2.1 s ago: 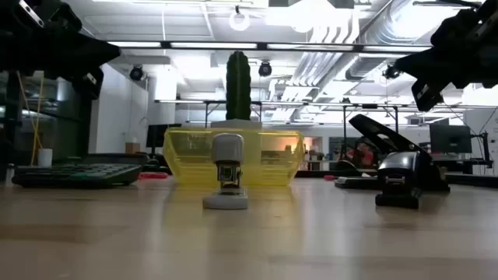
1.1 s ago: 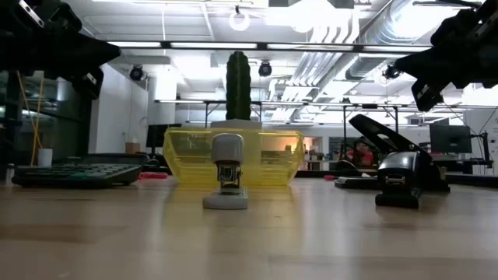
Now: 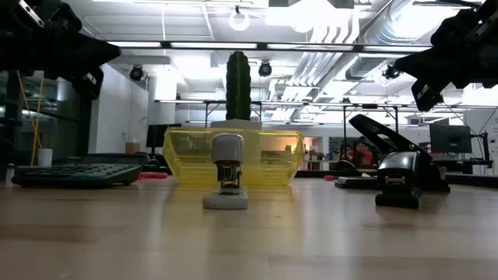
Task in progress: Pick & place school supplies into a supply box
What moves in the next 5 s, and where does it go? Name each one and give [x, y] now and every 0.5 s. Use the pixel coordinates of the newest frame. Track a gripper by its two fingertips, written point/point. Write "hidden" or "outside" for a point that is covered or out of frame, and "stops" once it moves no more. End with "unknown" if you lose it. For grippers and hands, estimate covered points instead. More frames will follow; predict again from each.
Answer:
robot's left gripper: [117, 51]/[117, 51] [117, 51]/[117, 51] [117, 51]/[117, 51] [117, 51]/[117, 51] [117, 51]/[117, 51] [117, 51]/[117, 51] outside outside outside outside outside
robot's right gripper: [397, 66]/[397, 66] [397, 66]/[397, 66] [397, 66]/[397, 66] [397, 66]/[397, 66] [401, 13]/[401, 13] [371, 2]/[371, 2] [353, 7]/[353, 7] outside [347, 10]/[347, 10] [343, 104]/[345, 105] [339, 165]/[351, 168]

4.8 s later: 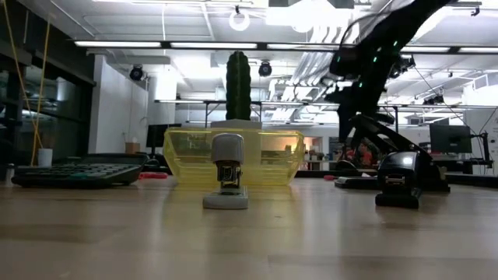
pencil with pink eraser: [352, 179] [352, 179] [352, 179] [353, 178] [321, 95] [293, 21] [273, 3] [256, 35] [242, 126] [238, 151] [234, 176]
robot's right gripper: [340, 146]/[351, 150] [340, 172]/[352, 173] [342, 181]/[354, 181] [350, 178]/[351, 178] [310, 87]/[310, 87] outside outside [237, 22]/[237, 22] [230, 126]/[230, 126] [235, 132]/[235, 132] [234, 130]/[237, 135]

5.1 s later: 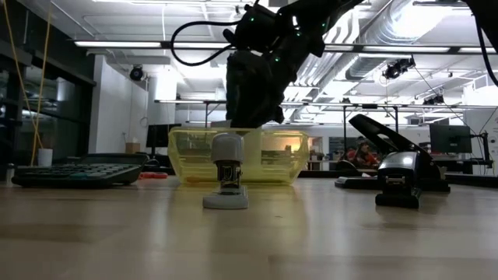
red-handled scissors: [156, 176] [156, 176] [156, 176] [156, 176] [156, 176] [156, 176] [156, 176] [156, 176] [155, 173] [152, 156] [153, 111]
robot's left gripper: outside outside outside outside [175, 100]/[182, 97] [168, 160]/[182, 157] [161, 173]/[175, 171] [158, 182]/[170, 182] [159, 180]/[160, 180] [159, 154]/[160, 154] [161, 113]/[161, 113]
robot's right gripper: [233, 128]/[238, 134] [264, 55]/[266, 65] outside outside outside outside outside/[301, 0] outside/[301, 2] outside/[301, 4] stops

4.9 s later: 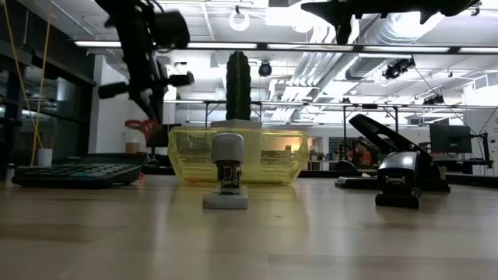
red-handled scissors: [147, 131] [174, 35] hidden hidden hidden [253, 64] [242, 112] [235, 128] [230, 132] [224, 134] [224, 143]
robot's left gripper: [157, 124]/[157, 124] [175, 34]/[175, 34] outside outside outside [242, 38]/[242, 38] [219, 116]/[219, 116] [204, 120]/[204, 120] [198, 119]/[198, 119] [191, 121]/[191, 121] [191, 142]/[190, 141]
robot's right gripper: outside/[301, 5] outside/[301, 7] outside/[301, 0] outside/[301, 0] outside outside outside outside stops

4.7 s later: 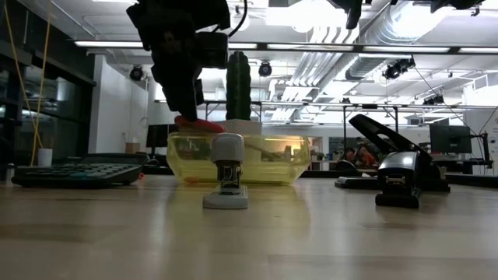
pencil with pink eraser: [233, 180] [238, 181] [242, 183] [246, 184] stops
red-handled scissors: [222, 135] [225, 149] [228, 164] [232, 178] stops
translucent yellow supply box: [238, 159] [241, 162] [244, 166] [247, 170] stops
robot's left gripper: [193, 122]/[193, 121] [187, 159]/[187, 158] [198, 161]/[197, 159] [201, 149]/[201, 143] [217, 20]/[220, 5] outside stops
robot's right gripper: outside outside outside outside outside outside outside outside outside [481, 2]/outside outside

